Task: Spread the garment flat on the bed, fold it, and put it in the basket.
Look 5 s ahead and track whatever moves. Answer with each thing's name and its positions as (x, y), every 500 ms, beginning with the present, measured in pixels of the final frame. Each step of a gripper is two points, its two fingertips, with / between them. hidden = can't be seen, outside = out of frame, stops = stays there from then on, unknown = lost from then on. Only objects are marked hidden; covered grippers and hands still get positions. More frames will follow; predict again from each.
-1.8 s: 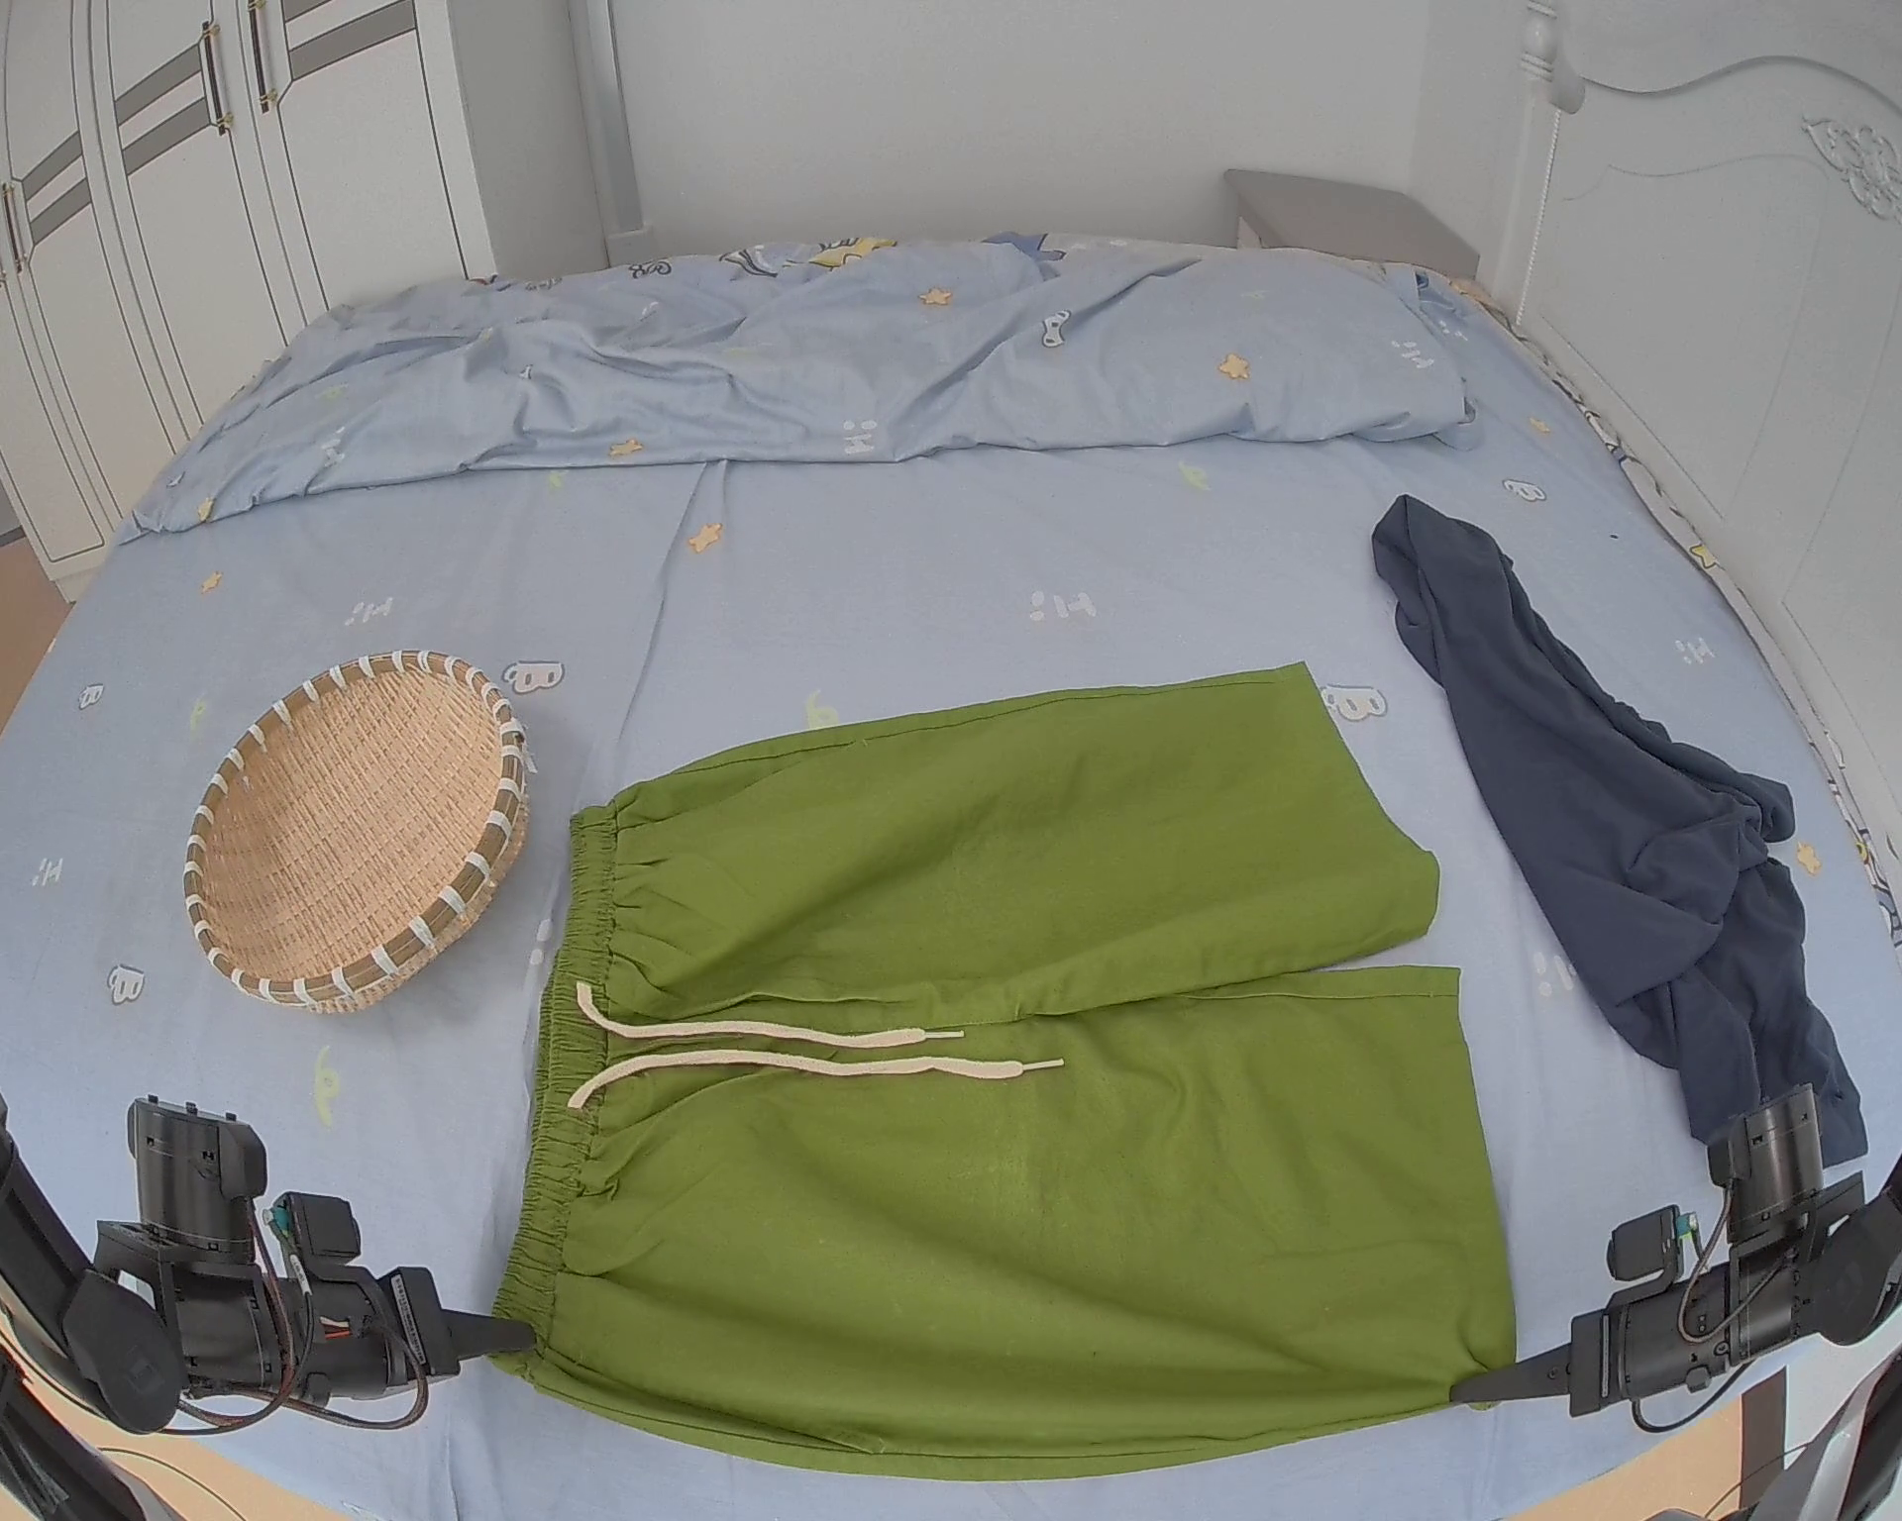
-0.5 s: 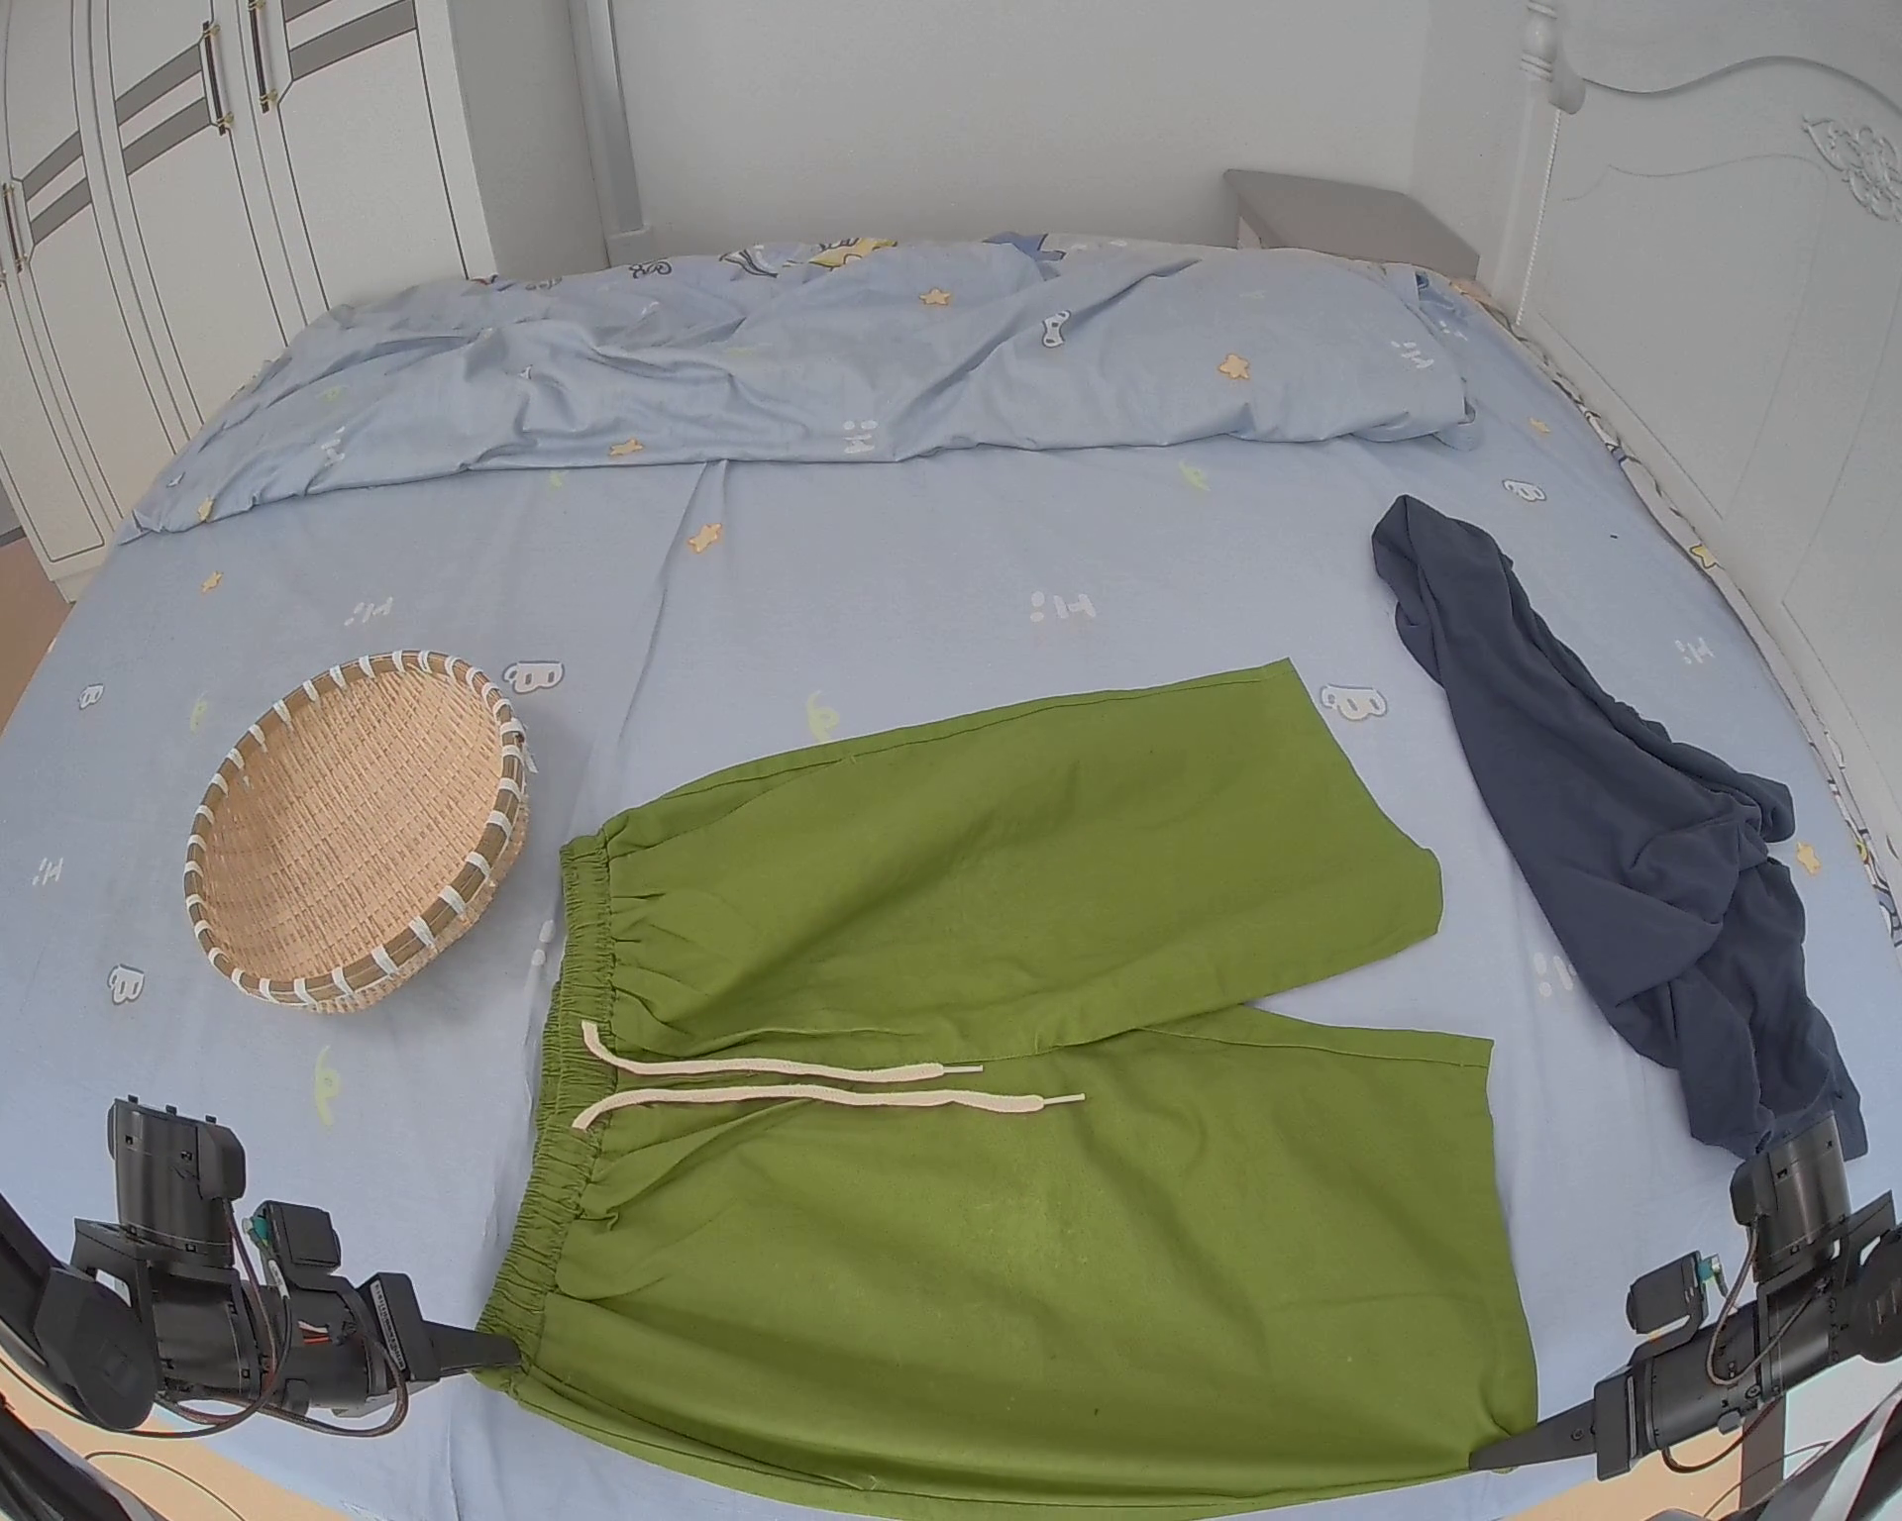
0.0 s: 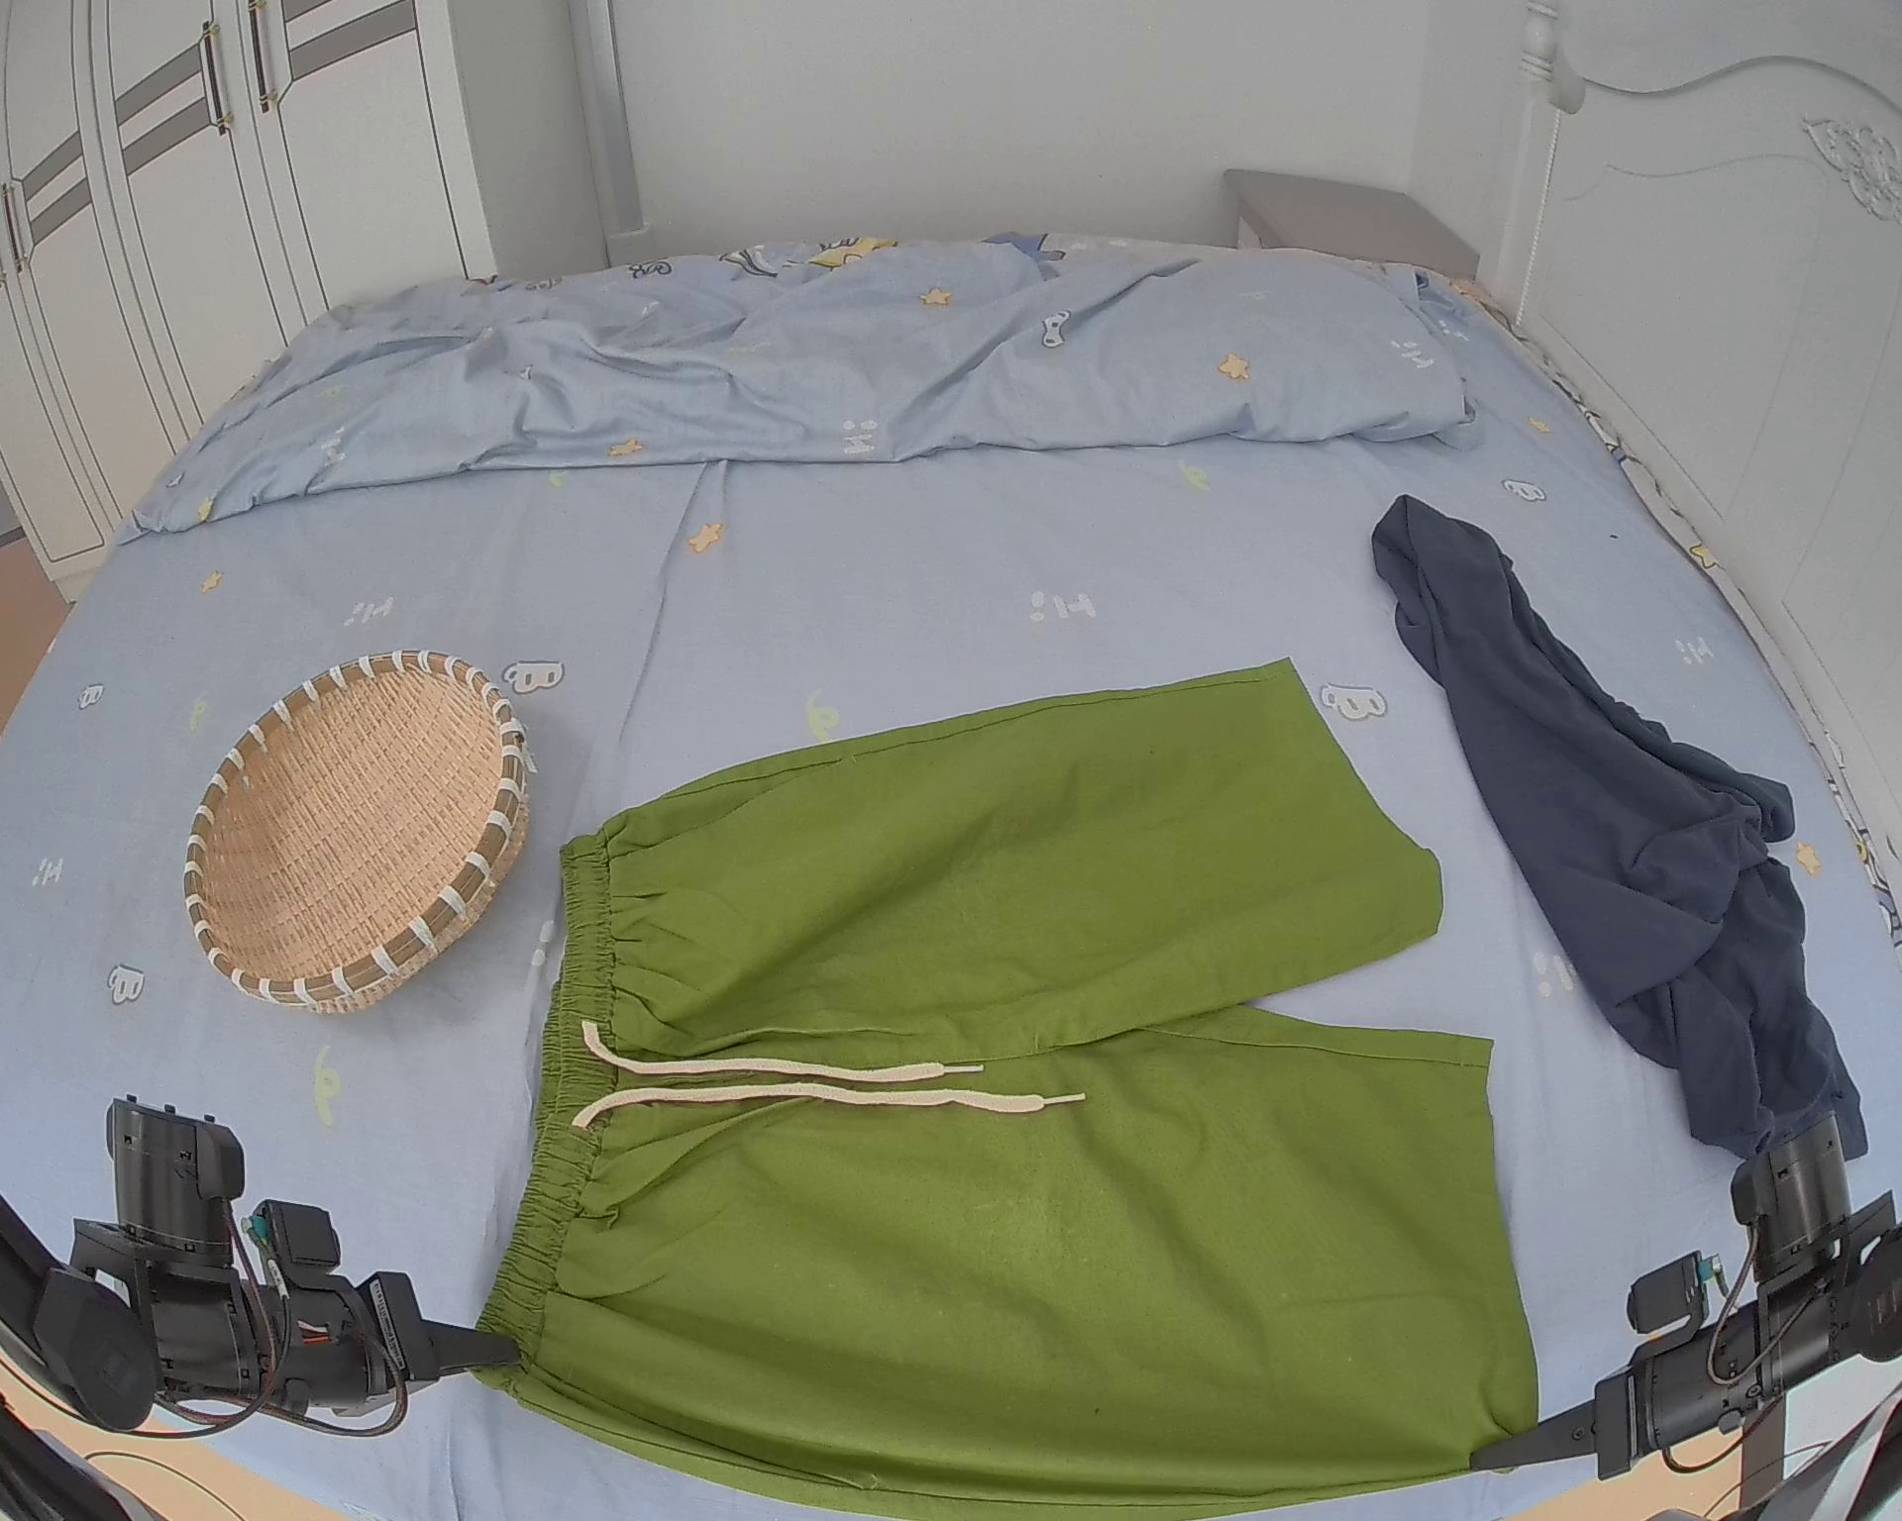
green shorts: (1013, 1111) (1016, 1105) (1016, 1124) (1016, 1143) (1022, 1085) (1030, 1009) (1037, 958) (1031, 934) (1020, 907) stops
round wicker basket: (360, 829) (360, 829) (349, 854) (338, 880) stops
robot's left gripper: (489, 1337)/(497, 1333) (493, 1309)/(500, 1302) (495, 1329)/(503, 1324) (488, 1351)/(496, 1346) (429, 1320)/(438, 1313) (414, 1162)/(423, 1151) (425, 1096)/(435, 1084) (450, 980)/(461, 968) (464, 936)/(474, 924) (470, 885)/(480, 873) (492, 897)/(502, 886)
robot's right gripper: (1473, 1462)/(1480, 1458) (1473, 1462)/(1480, 1457) (1474, 1461)/(1481, 1457) (1490, 1429)/(1497, 1425) (1559, 1221)/(1565, 1218) (1600, 880)/(1605, 883) (1531, 764)/(1538, 769) (1487, 677)/(1494, 683) (1448, 630)/(1456, 636) (1417, 610)/(1426, 615) (1392, 648)/(1401, 653)

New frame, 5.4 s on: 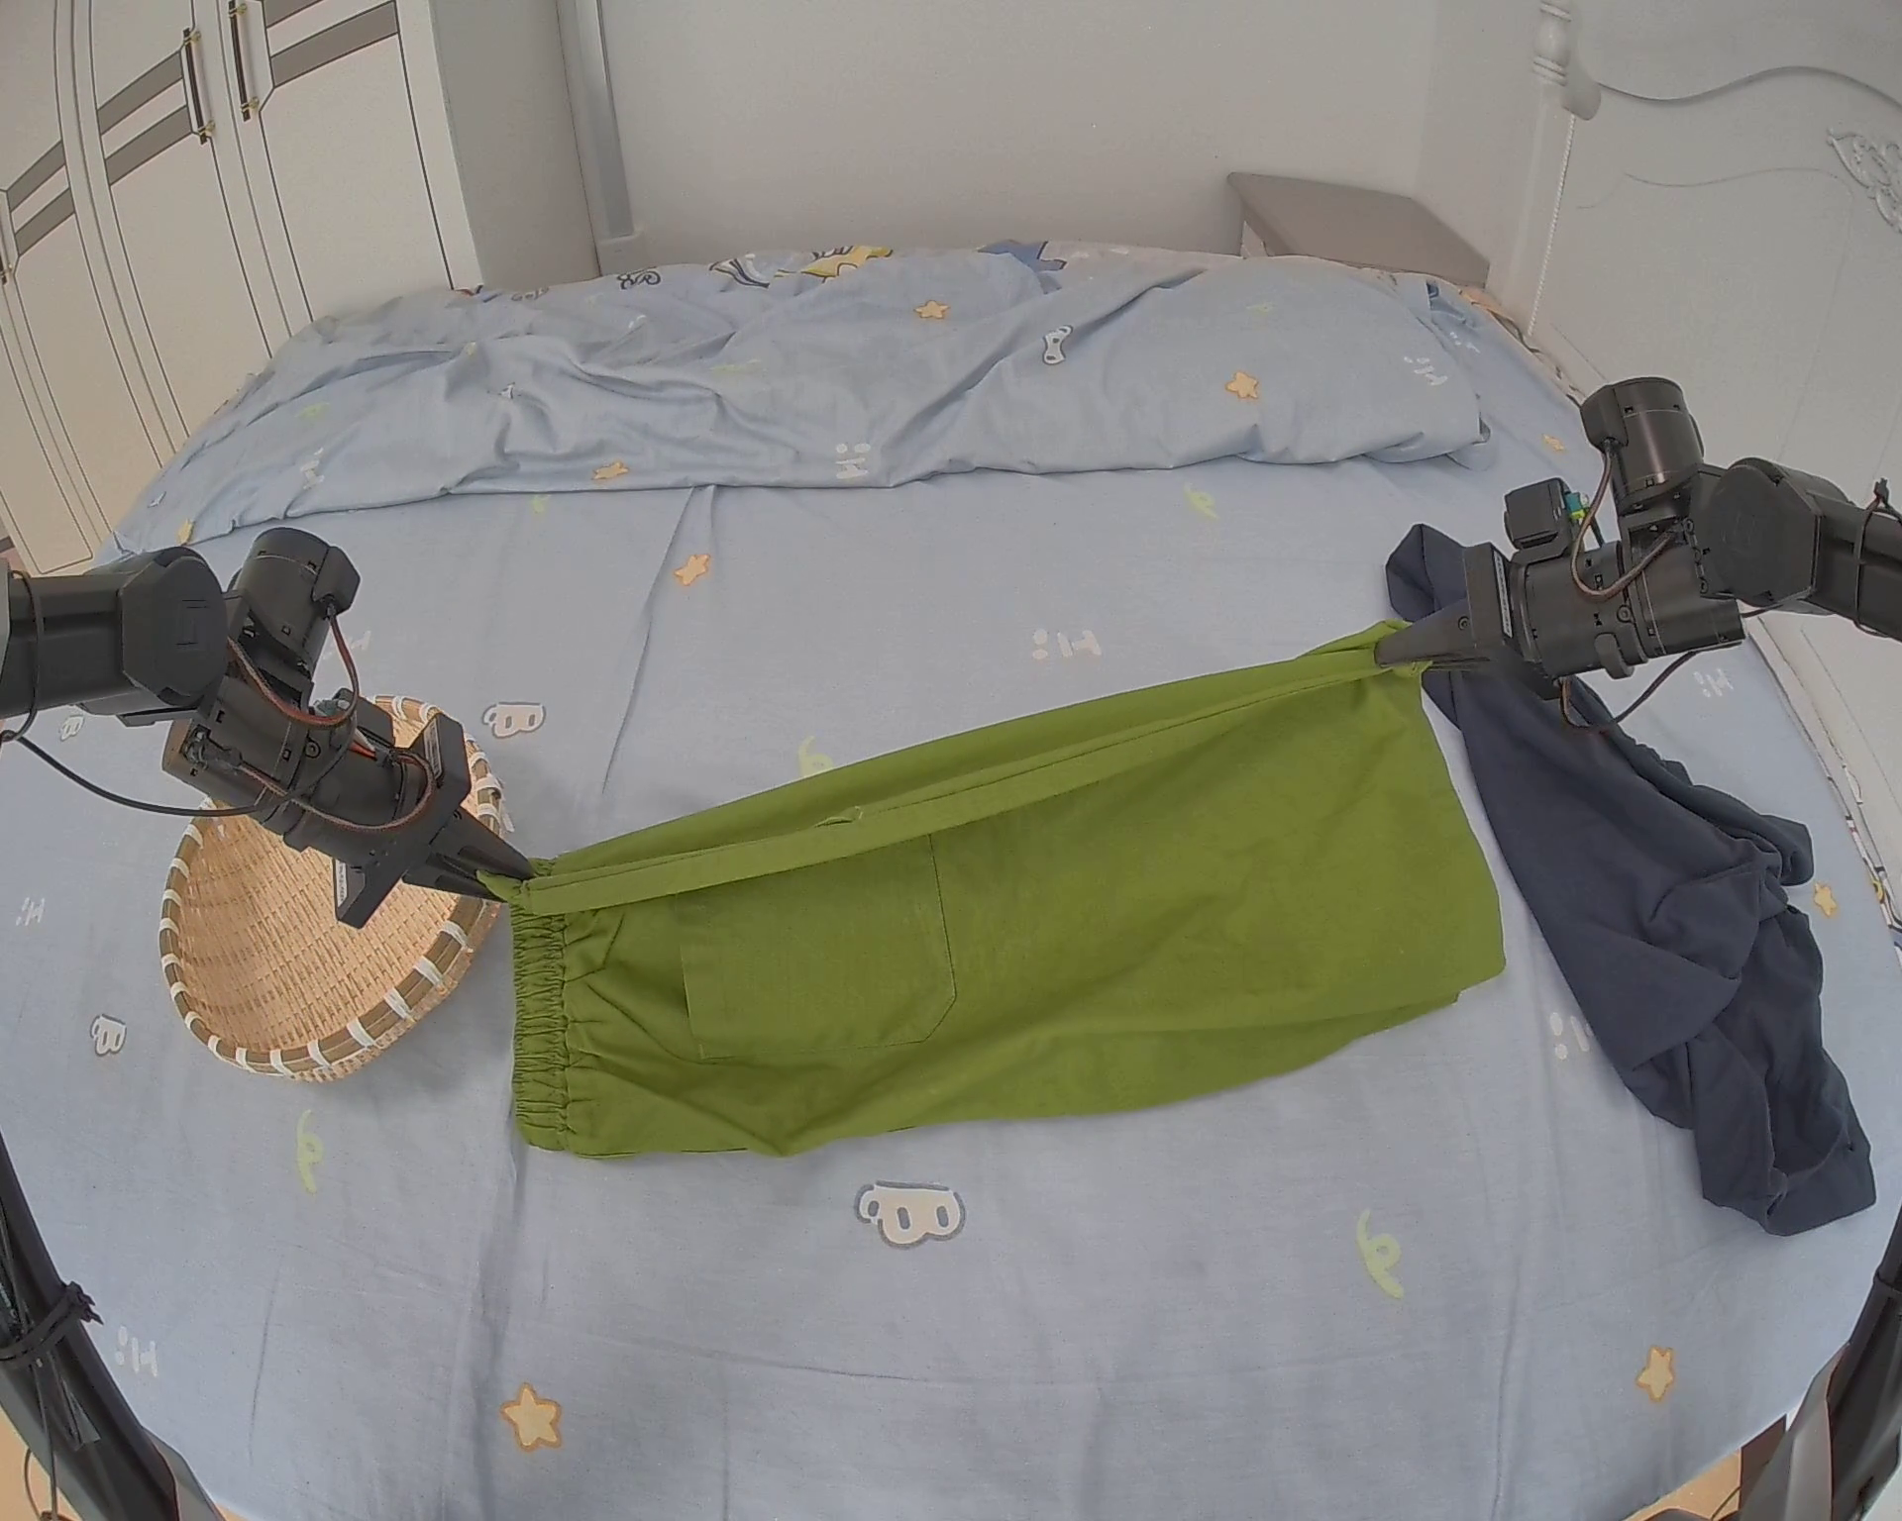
robot's left gripper: (506, 879)/(516, 868) (491, 890)/(561, 815) (507, 870)/(604, 766) (587, 901)/(691, 803) (637, 979)/(737, 895) (619, 981)/(715, 898) (584, 988)/(680, 901) (498, 1020)/(587, 950) (519, 1018)/(604, 952) (545, 1037)/(632, 975) (566, 1035)/(652, 974)
robot's right gripper: (1384, 659)/(1393, 663) (1336, 665)/(1379, 685) (1317, 666)/(1396, 706) (1288, 813)/(1369, 841) (1209, 933)/(1292, 947) (1293, 924)/(1368, 953) (1331, 890)/(1406, 924) (1385, 795)/(1455, 835) stops

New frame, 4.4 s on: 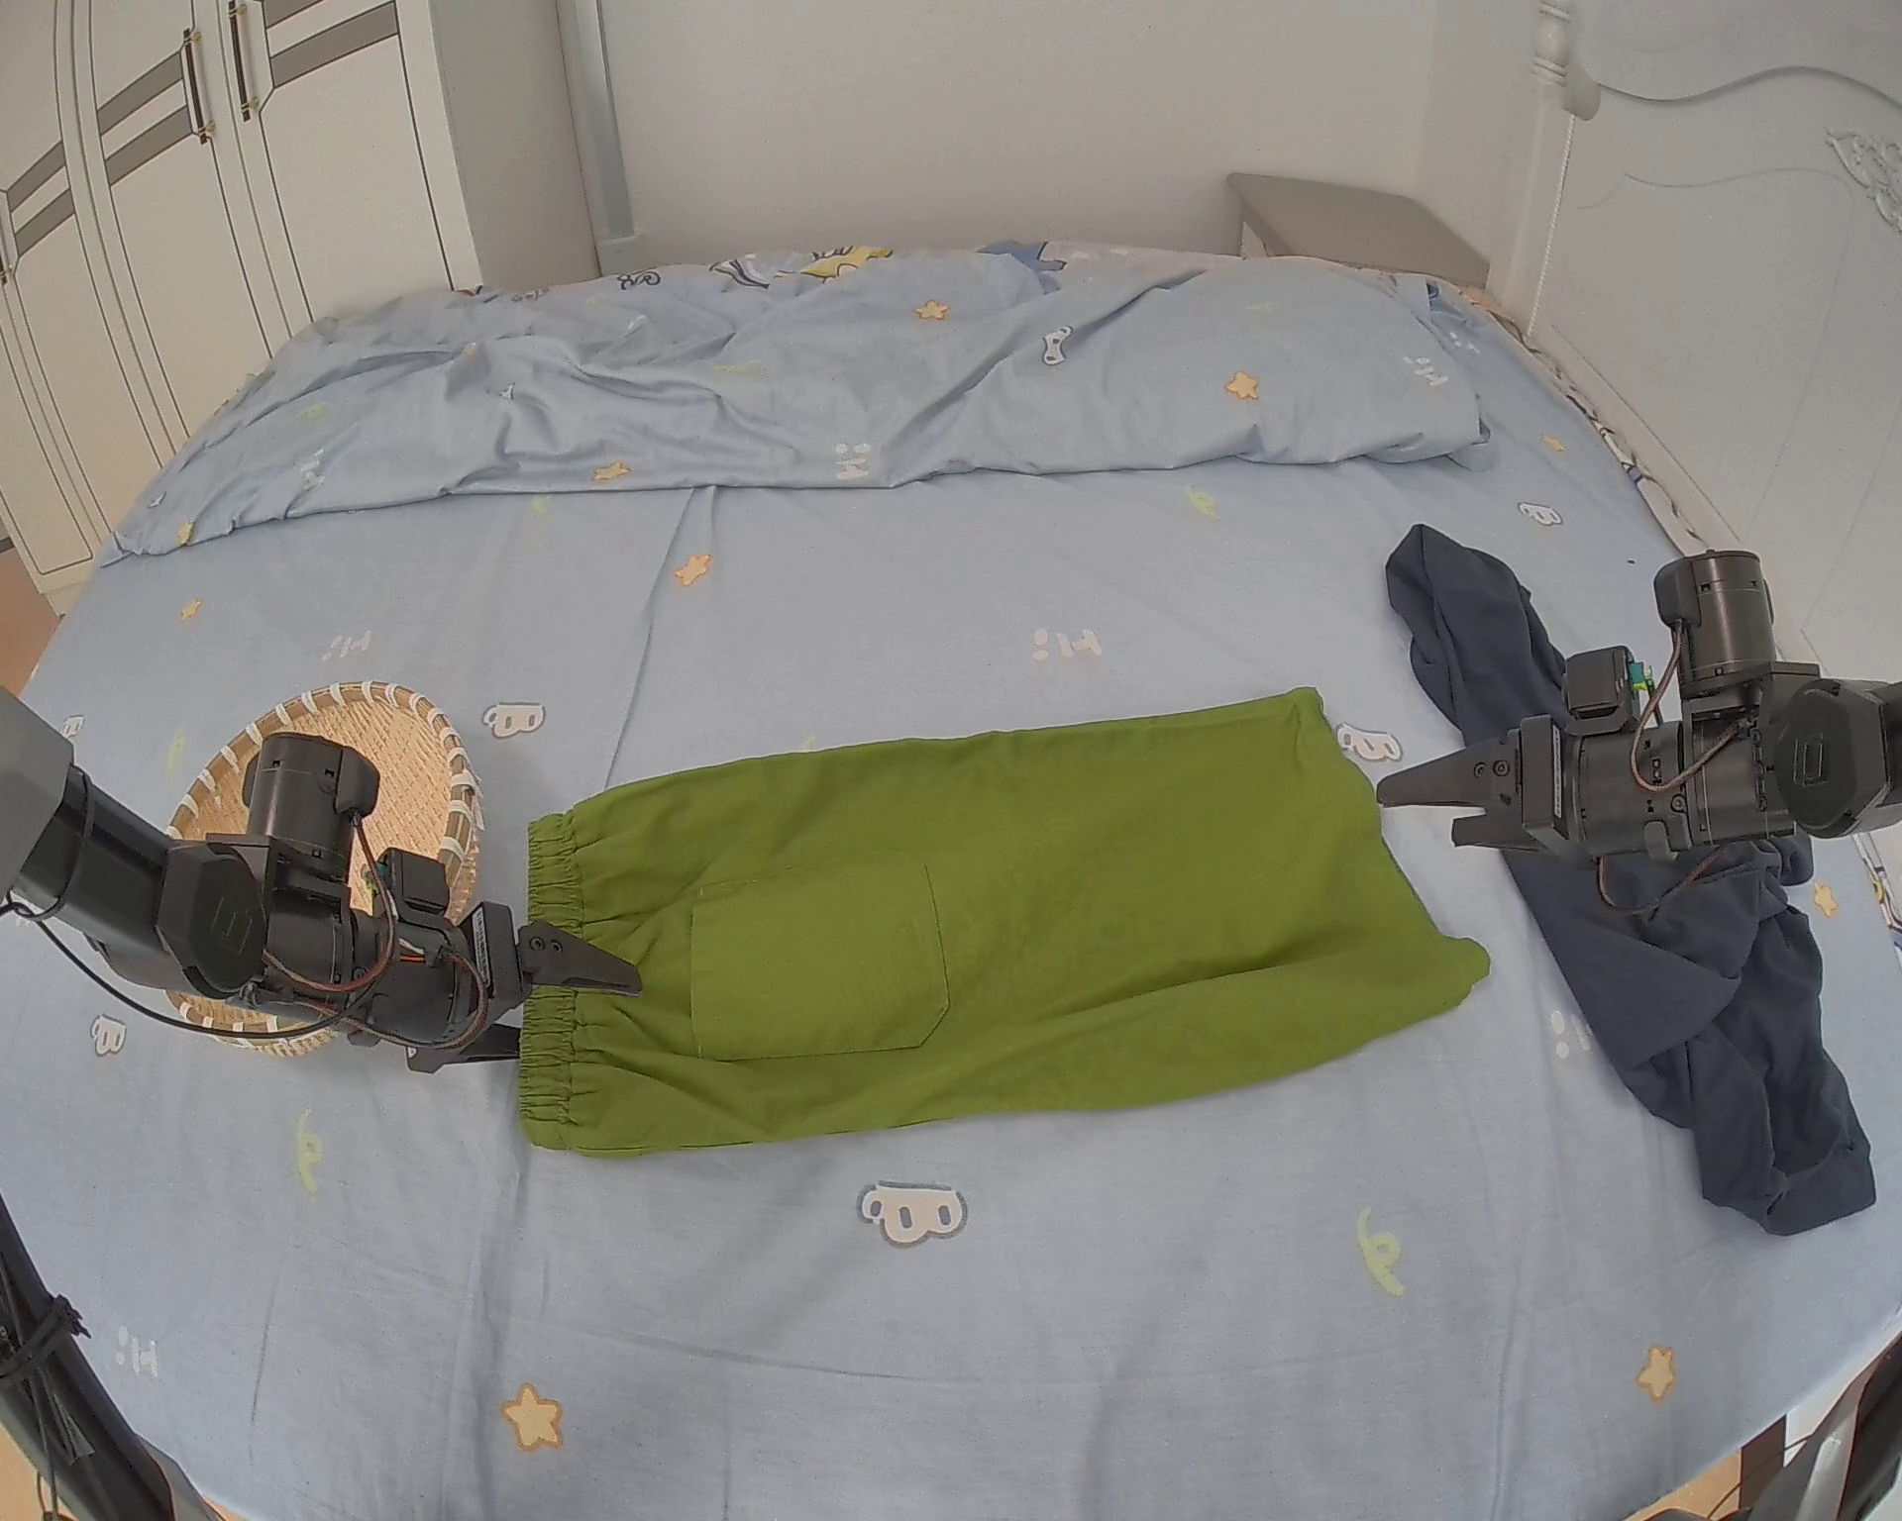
green shorts: (993, 924) (993, 924) (993, 924) (989, 924) (982, 922) (981, 923) (981, 924) (982, 924) (984, 944) (988, 1047) (991, 1150)
robot's left gripper: (539, 1034)/(626, 971) (563, 1034)/(649, 973) (593, 1029)/(675, 969) (619, 1012)/(632, 1002) (607, 996)/(620, 986) (610, 999)/(623, 989) (611, 999)/(625, 989) (611, 1000)/(624, 991) (609, 999)/(622, 989) (600, 1018)/(613, 1004) (562, 1116)/(575, 1102)
robot's right gripper: (1375, 797)/(1446, 833) (1374, 799)/(1446, 835) (1373, 800)/(1444, 835) (1381, 787)/(1453, 824) (1350, 810)/(1426, 831) (1312, 881)/(1384, 894) (1289, 903)/(1354, 923) (1342, 895)/(1349, 901) (1364, 898)/(1368, 902) (1403, 885)/(1406, 890) (1455, 998)/(1457, 1003)

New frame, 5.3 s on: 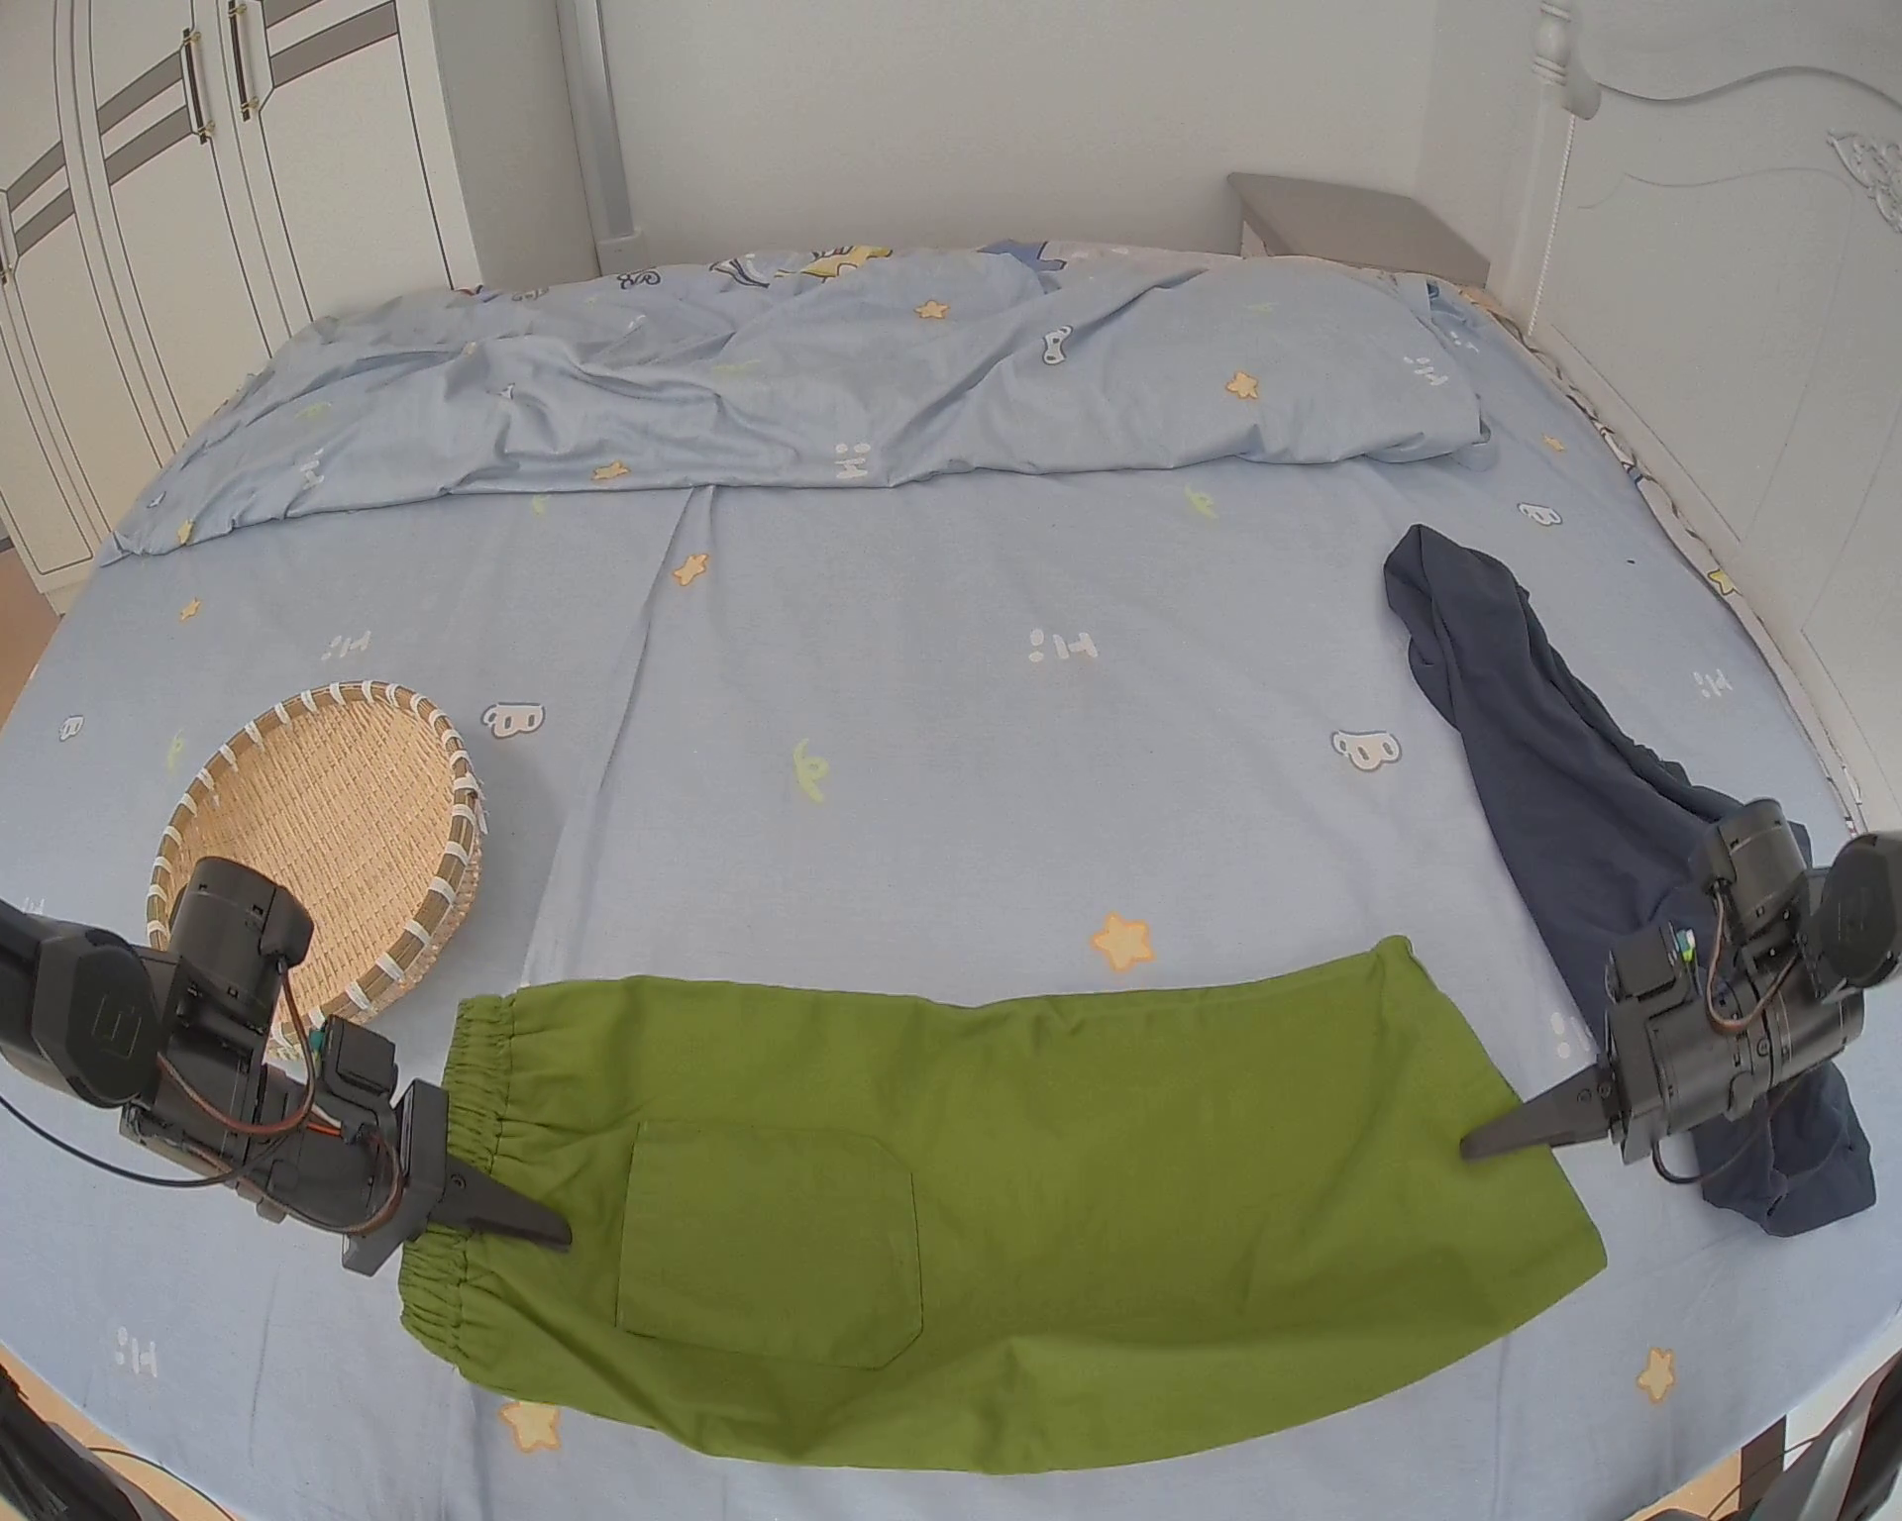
green shorts: (993, 1212) (980, 1254) (951, 1251) (918, 1232) (902, 1215) (886, 1198) (916, 1198) (991, 1224) (1021, 1243) stops
robot's left gripper: (545, 1229)/(558, 1218) (527, 1278)/(540, 1270) (532, 1280)/(546, 1272) (426, 1185)/(442, 1179) (304, 1084)/(322, 1078) (436, 1076)/(461, 1068) (737, 1158)/(775, 1153) (983, 1227)/(1025, 1222) (1102, 1250)/(1149, 1244) (1093, 1248)/(1338, 1212) (801, 1179)/(951, 1105)
robot's right gripper: (1459, 1146)/(1461, 1149) (1457, 1219)/(1459, 1221) (1448, 1197)/(1475, 1222) (1510, 992)/(1541, 1019) (1519, 922)/(1566, 944) (1513, 923)/(1563, 942) (1488, 951)/(1546, 961) (1458, 990)/(1520, 991) stops

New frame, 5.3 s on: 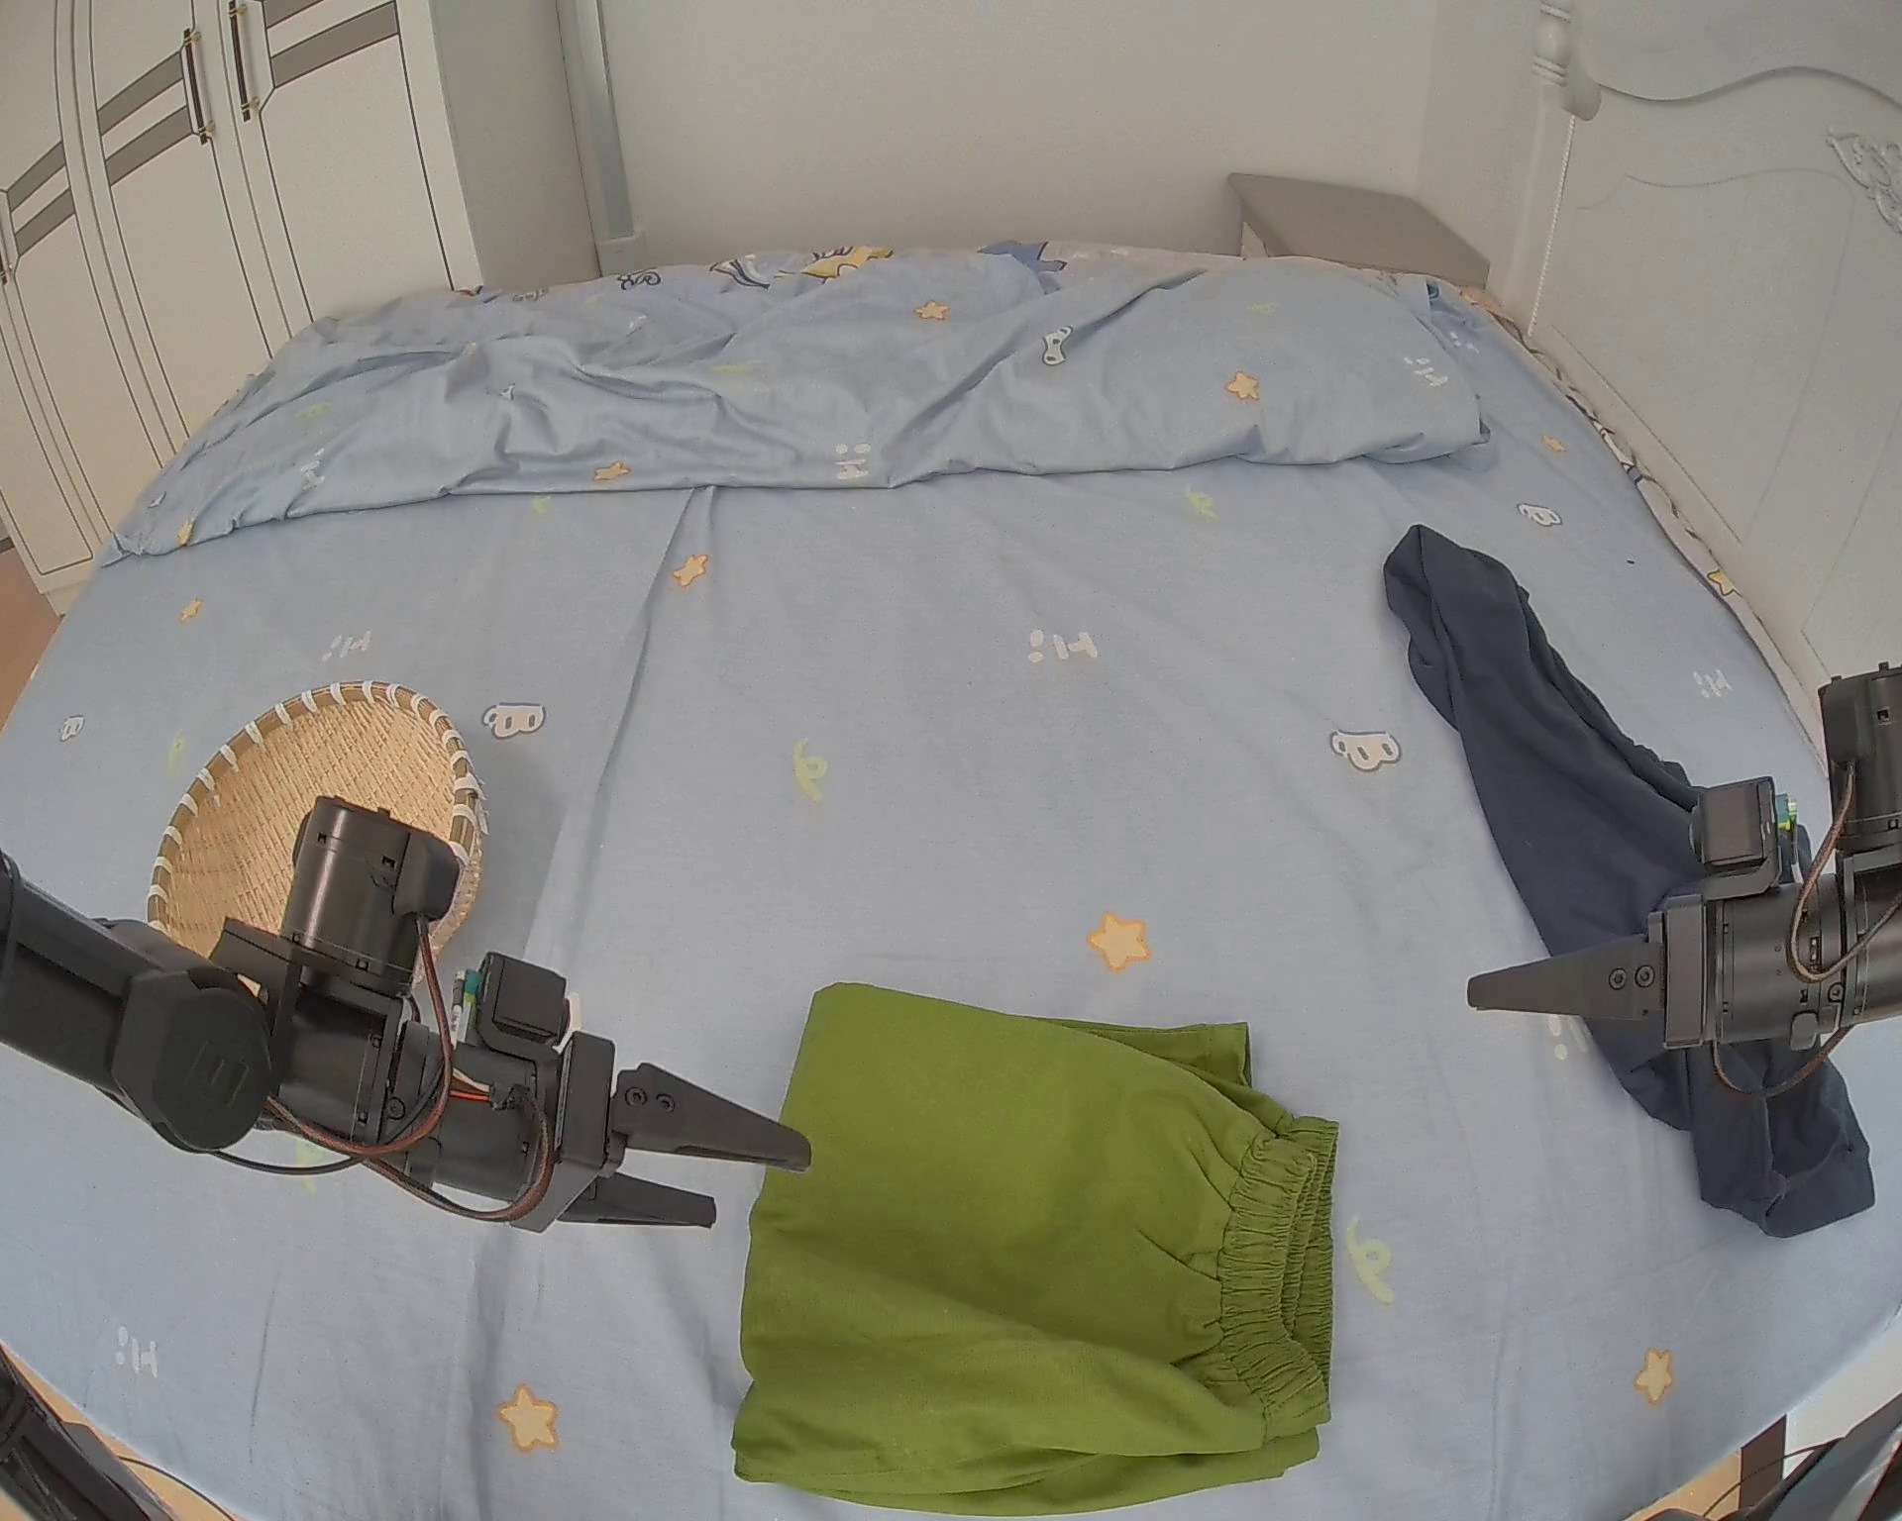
green shorts: (1028, 1248) (1028, 1248) (1028, 1248) (1030, 1248) (1006, 1234) (884, 1161) (812, 1091) (831, 1107) (792, 1024) (715, 874) (643, 763)
round wicker basket: (318, 867) (318, 867) (318, 867) (318, 867) (318, 867) (318, 867) (334, 867) (412, 867) (458, 868) (482, 869) (506, 869)
robot's left gripper: (708, 1198)/(794, 1139) (719, 1248)/(805, 1217) (786, 1256)/(873, 1238) (864, 1264)/(955, 1242) (893, 1250)/(901, 1247) (772, 1134)/(779, 1126) (721, 1047)/(728, 1039) (741, 1063)/(750, 1056) (763, 1063)/(771, 1056) (743, 863)/(751, 857) (498, 561)/(503, 554)
robot's right gripper: (1466, 995)/(1524, 988) (1465, 1005)/(1522, 993) (1455, 1023)/(1512, 1006) stops

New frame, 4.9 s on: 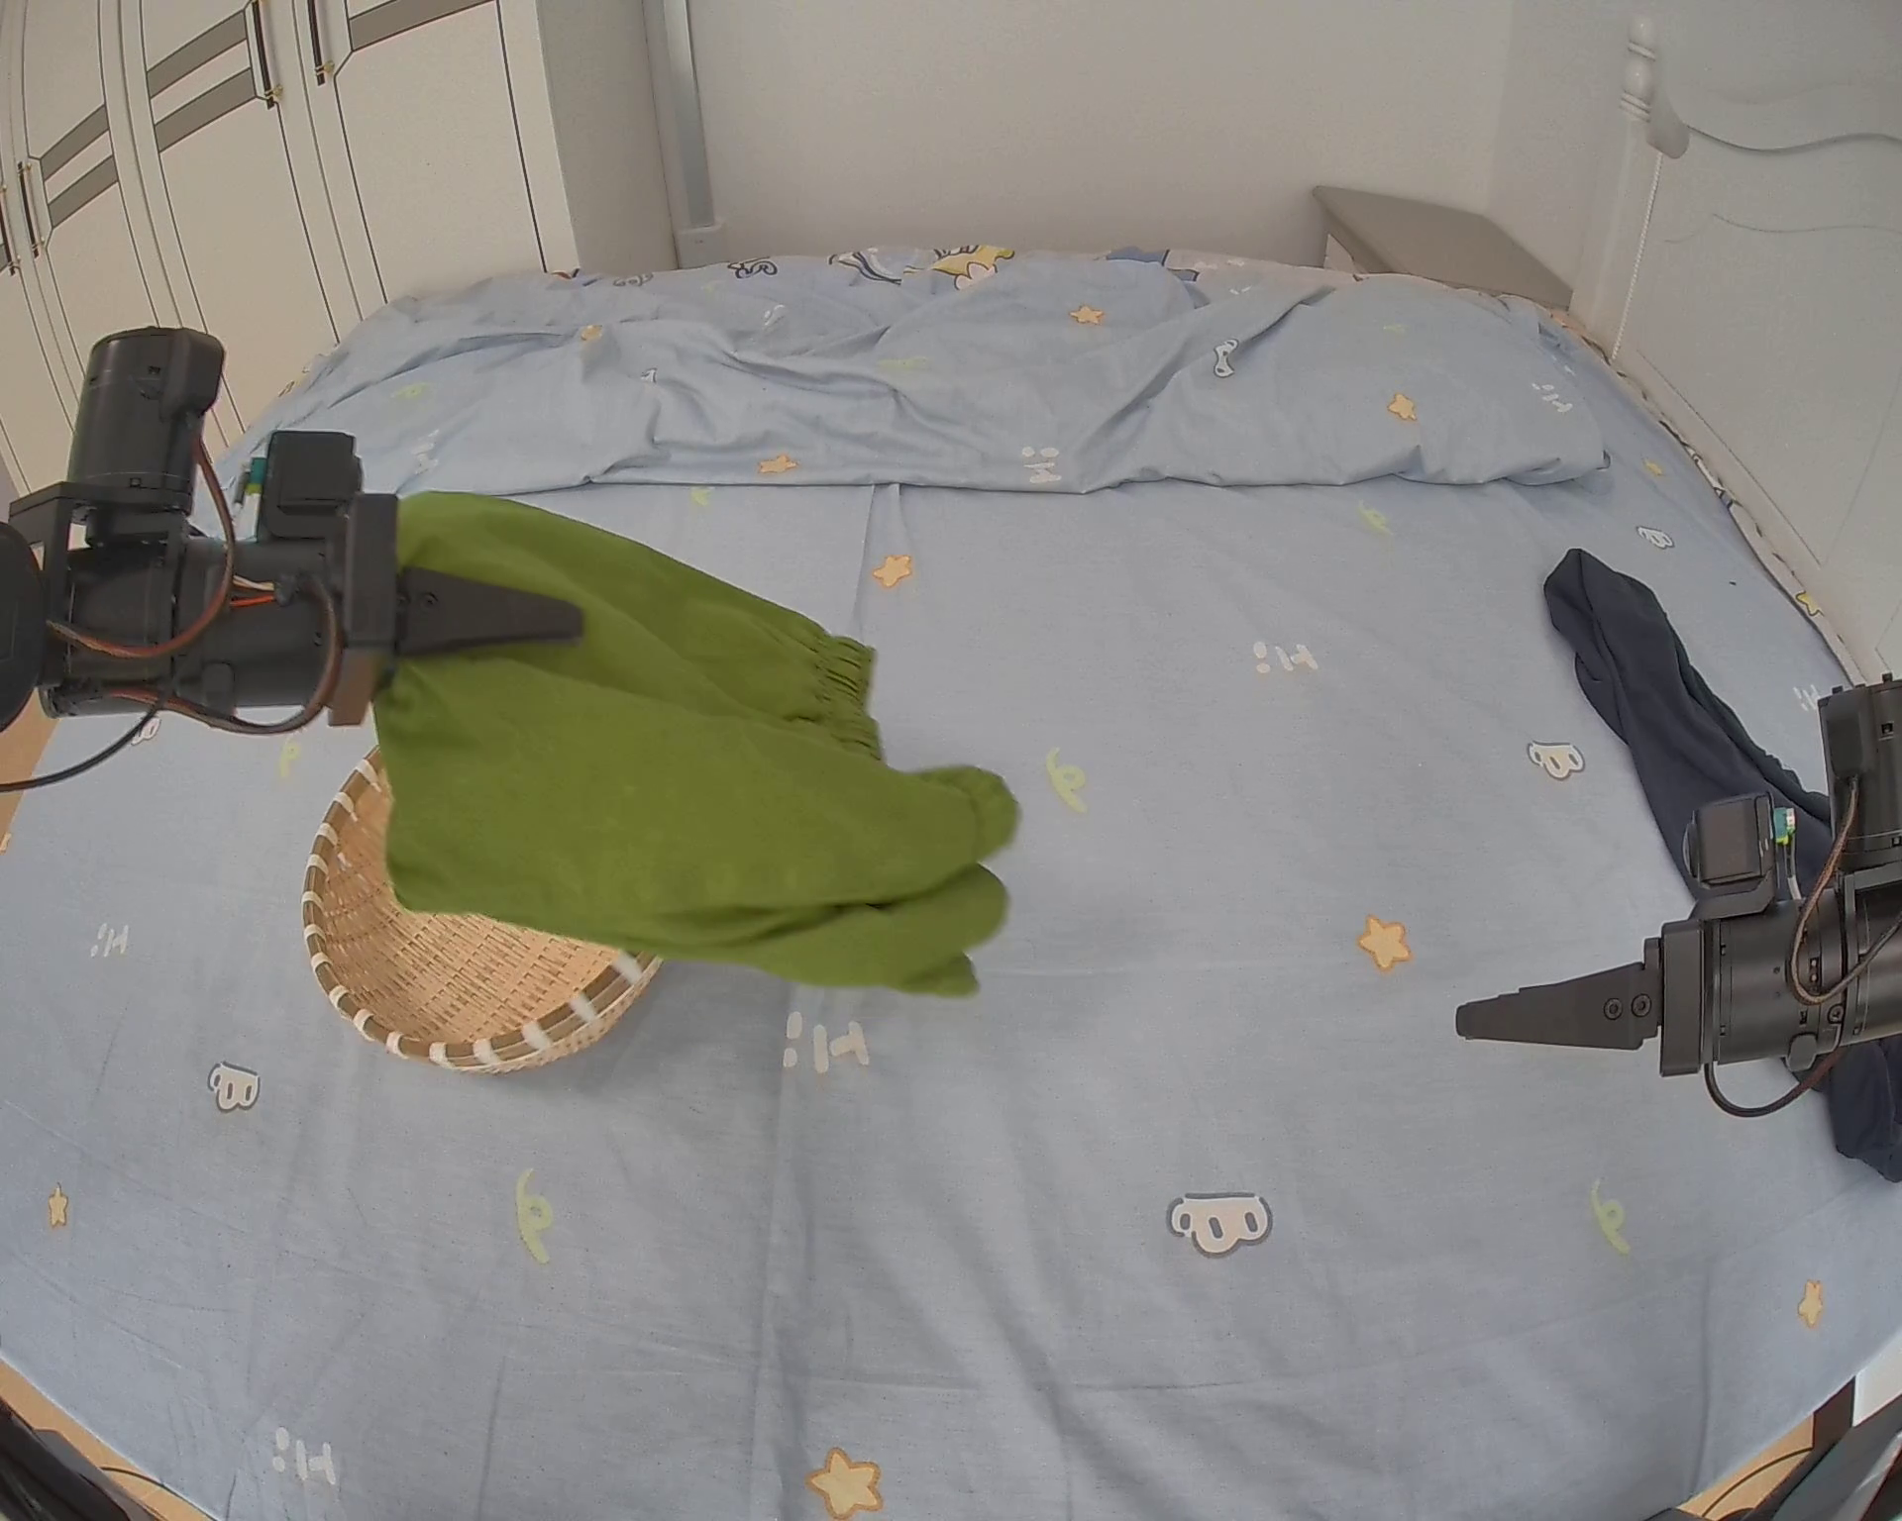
green shorts: (654, 755) (601, 796) (557, 839) (547, 887) (547, 900) stops
robot's left gripper: (555, 606)/(560, 599) (455, 549)/(460, 542) (456, 800)/(462, 794) (442, 878)/(448, 872) (471, 851)/(477, 843) (401, 872)/(477, 778) (284, 924)/(372, 808) (139, 1058)/(204, 1009) (192, 1351)/(283, 1454) (222, 1381)/outside (50, 1263)/(180, 1322)
robot's right gripper: (1454, 1024)/(1511, 1006) (1452, 1026)/(1509, 1007) (1456, 1026)/(1512, 1005) (1463, 1034)/(1515, 1006) (1460, 1037)/(1513, 1010) (1459, 1037)/(1512, 1010) (1474, 1044)/(1527, 1011) (1683, 1269)/(1708, 1150) (1687, 1512)/(1736, 1360) outside/(1729, 1389) (1803, 1263)/(1890, 1198)

